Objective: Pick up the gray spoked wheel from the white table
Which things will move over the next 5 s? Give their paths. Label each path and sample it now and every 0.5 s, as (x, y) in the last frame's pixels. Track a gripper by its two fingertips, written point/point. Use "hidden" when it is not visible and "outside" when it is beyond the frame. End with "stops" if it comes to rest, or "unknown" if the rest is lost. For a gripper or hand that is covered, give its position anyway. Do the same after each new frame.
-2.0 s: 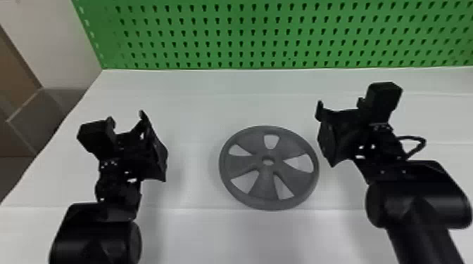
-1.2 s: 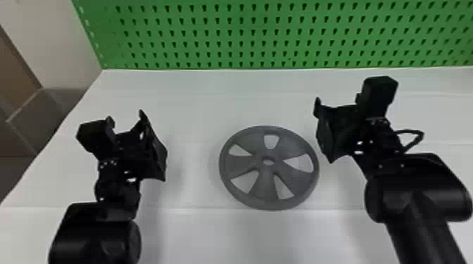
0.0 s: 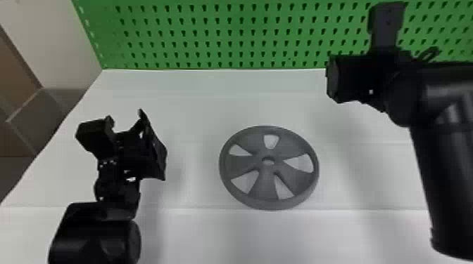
robot's left gripper: (117, 118)/(145, 112) (119, 116)/(147, 111) (120, 114)/(148, 109) (126, 106)/(154, 103) (130, 104)/(158, 101) stops
robot's right gripper: (333, 69)/(374, 67) (326, 71)/(365, 67) (323, 88)/(359, 87) (332, 107)/(369, 108) (326, 128)/(361, 128) (329, 146)/(364, 145) (330, 154)/(365, 153) (329, 159)/(364, 156) (317, 164)/(349, 157) (303, 162)/(334, 154) (300, 155)/(332, 151)

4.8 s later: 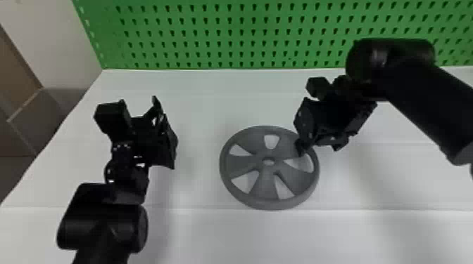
robot's right gripper: (301, 157)/(333, 151) (298, 152)/(330, 151) (300, 155)/(334, 155) (297, 153)/(330, 153) (298, 152)/(331, 152) (300, 155)/(333, 156) (296, 165)/(330, 165) (300, 166)/(333, 167) (301, 165)/(331, 165) (306, 166)/(322, 166) (310, 166)/(319, 166)

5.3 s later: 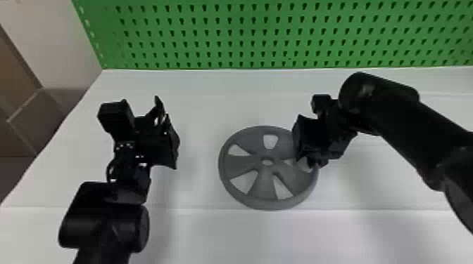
gray spoked wheel: (268, 166) (268, 167) (267, 168) (267, 153) (270, 140) (274, 131) (274, 106) (272, 77) (278, 75) (284, 72) (289, 75)
robot's left gripper: (132, 102)/(160, 100) (133, 102)/(161, 100) (132, 102)/(160, 100) (131, 104)/(159, 101) (131, 104)/(159, 101) (131, 104)/(159, 101) (129, 105)/(157, 103) (117, 106)/(146, 102) (111, 102)/(140, 98) (116, 103)/(145, 98) (122, 106)/(151, 102)
robot's right gripper: (312, 167)/(316, 167) (313, 170)/(316, 170) (312, 169)/(316, 169) (312, 153)/(316, 153) (318, 140)/(321, 140) (319, 138)/(322, 138) (324, 111)/(327, 111) (316, 74)/(319, 74) (318, 68)/(322, 68) (331, 74)/(335, 74) (340, 80)/(344, 80)

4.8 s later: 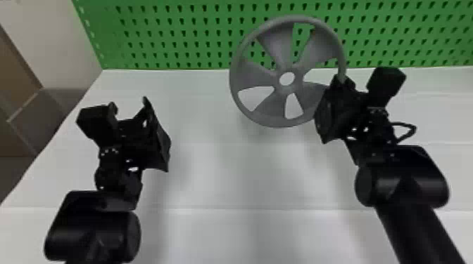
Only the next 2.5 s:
gray spoked wheel: (287, 72) (291, 79) (287, 82) (285, 84) (284, 86) (283, 88)
robot's right gripper: (337, 77)/(341, 77) (342, 83)/(345, 83) (337, 85)/(341, 85) (335, 88)/(338, 88) stops

